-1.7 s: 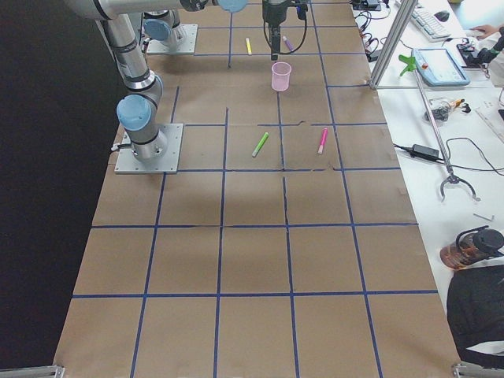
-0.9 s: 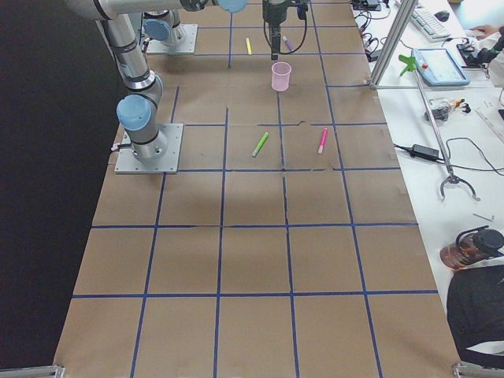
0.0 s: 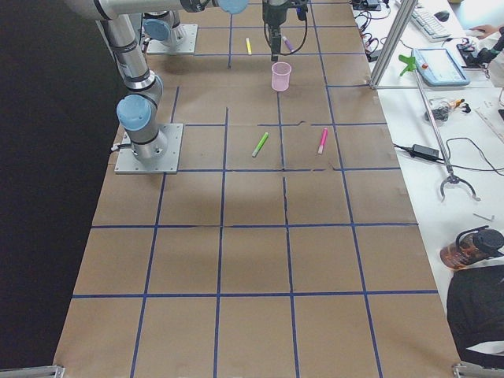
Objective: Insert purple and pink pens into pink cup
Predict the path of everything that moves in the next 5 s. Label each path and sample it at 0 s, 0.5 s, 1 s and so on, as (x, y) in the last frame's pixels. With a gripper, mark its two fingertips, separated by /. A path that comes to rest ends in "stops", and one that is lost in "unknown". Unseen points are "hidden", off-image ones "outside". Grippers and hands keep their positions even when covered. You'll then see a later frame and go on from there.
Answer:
robot's left gripper: outside outside outside outside (276, 2)/(260, 9) (287, 14)/(272, 19) (299, 33)/(284, 37) (299, 42)/(285, 45) (298, 45)/(284, 47) (297, 46)/(284, 48) (293, 48)/(288, 48)
robot's right gripper: (272, 44)/(275, 61) (272, 46)/(283, 60) (278, 59)/(299, 68) (306, 82)/(332, 86) (317, 96)/(341, 102) (315, 112)/(336, 118) (315, 121)/(336, 127) (316, 130)/(336, 135) (314, 134)/(334, 139) stops

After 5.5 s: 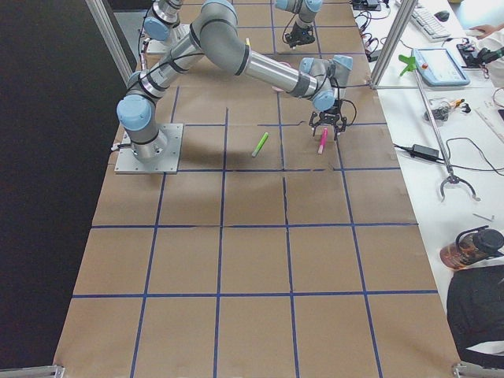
pink pen: (323, 140) (323, 140) (323, 140) (323, 140) (325, 137) (326, 132) (319, 104) (309, 78) (281, 70) (282, 68) (284, 62)
robot's left gripper: (293, 45)/(290, 46) (294, 43)/(291, 44) (295, 40)/(291, 40) (293, 39)/(290, 39) (293, 50)/(289, 50) (292, 62)/(289, 63) (291, 67)/(286, 67) (294, 60)/(277, 60) (285, 35)/(268, 34) (274, 6)/(259, 9) outside
robot's right gripper: (314, 136)/(334, 140) (315, 136)/(334, 140) (317, 138)/(330, 141) (320, 140)/(327, 141) (322, 140)/(326, 141) (326, 133)/(330, 133) (329, 108)/(334, 108) (307, 78)/(311, 78) (275, 71)/(280, 71) (277, 70)/(281, 69) (286, 60)/(291, 60)

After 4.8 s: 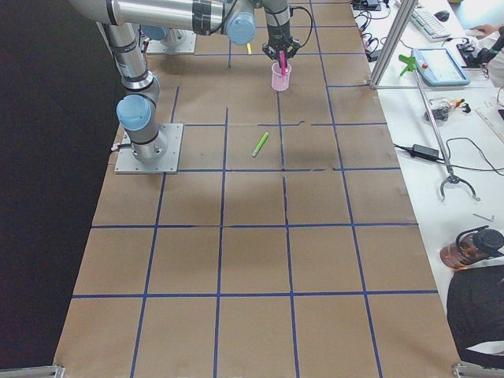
pink pen: (283, 67) (285, 56) (288, 45) (287, 49) (285, 60) (282, 70) stops
robot's left gripper: outside/(259, 3) outside outside stops
robot's right gripper: (282, 67)/(286, 66) (290, 50)/(294, 50) (292, 35)/(295, 36) (278, 48)/(282, 49) (279, 54)/(282, 54) (278, 54)/(289, 56) (283, 45)/(299, 50) (281, 46)/(293, 59) (261, 46)/(264, 63) (263, 51)/(263, 68) (264, 56)/(263, 71)

